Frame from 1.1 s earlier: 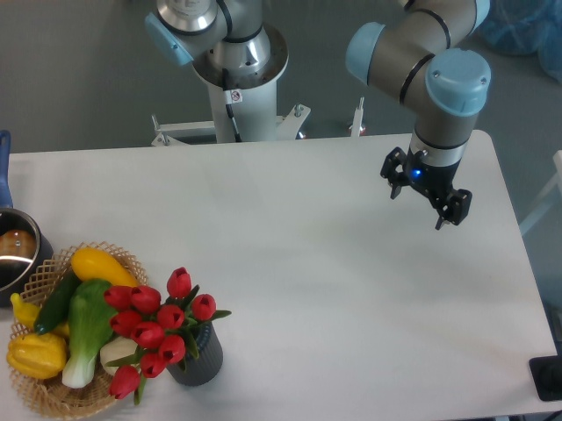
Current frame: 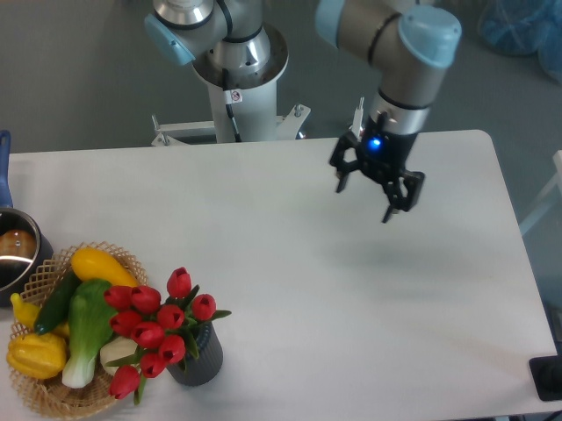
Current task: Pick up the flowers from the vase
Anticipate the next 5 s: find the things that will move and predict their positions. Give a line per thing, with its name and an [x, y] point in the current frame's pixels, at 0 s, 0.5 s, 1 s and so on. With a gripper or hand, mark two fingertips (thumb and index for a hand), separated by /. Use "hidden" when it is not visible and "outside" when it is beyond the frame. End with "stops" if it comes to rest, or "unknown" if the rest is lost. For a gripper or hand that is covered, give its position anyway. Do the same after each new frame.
red tulip bouquet: [162, 332] [162, 332] [162, 332] [162, 332] [162, 332] [159, 330] [153, 328] [157, 330] [161, 325] [166, 314] [174, 299]
dark grey ribbed vase: [188, 343] [188, 343] [188, 343] [188, 343] [188, 343] [188, 342] [183, 336] [182, 333] stops
gripper: [385, 217]/[342, 190] [314, 240]/[269, 207] [243, 281]/[205, 239] [227, 321]/[190, 276] [210, 329]/[172, 284] [177, 320]/[162, 302] [171, 310]/[171, 310] [173, 313]/[173, 313] [175, 311]/[175, 311] [174, 299]/[174, 299] [176, 286]/[176, 286]

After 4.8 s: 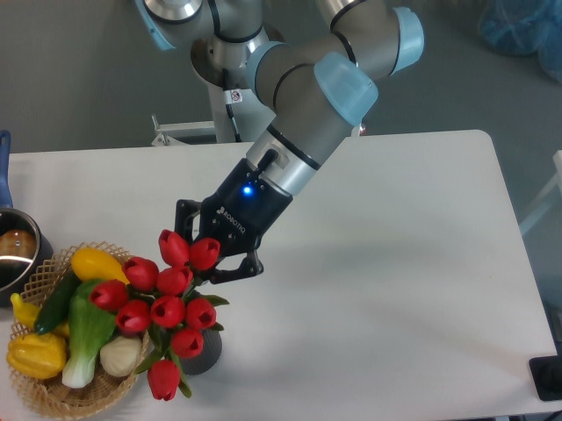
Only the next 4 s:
red tulip bouquet: [169, 305] [182, 286] [191, 273] [210, 262] [250, 259] [297, 263] [336, 268] [360, 270] [361, 270]
dark grey ribbed vase: [184, 331] [184, 331] [184, 331] [184, 331] [184, 331] [186, 326] [192, 299] [193, 258] [192, 257]
human hand: outside outside outside outside outside outside [217, 326]/[160, 303] [212, 310]/[170, 291] [199, 363]/[181, 353]
gripper: [177, 292]/[177, 292] [182, 272]/[182, 272] [189, 257]/[189, 257] [193, 252]/[193, 252] [257, 250]/[257, 250] [297, 260]/[297, 260] [337, 259]/[337, 259] [372, 252]/[372, 252] [370, 240]/[370, 240]

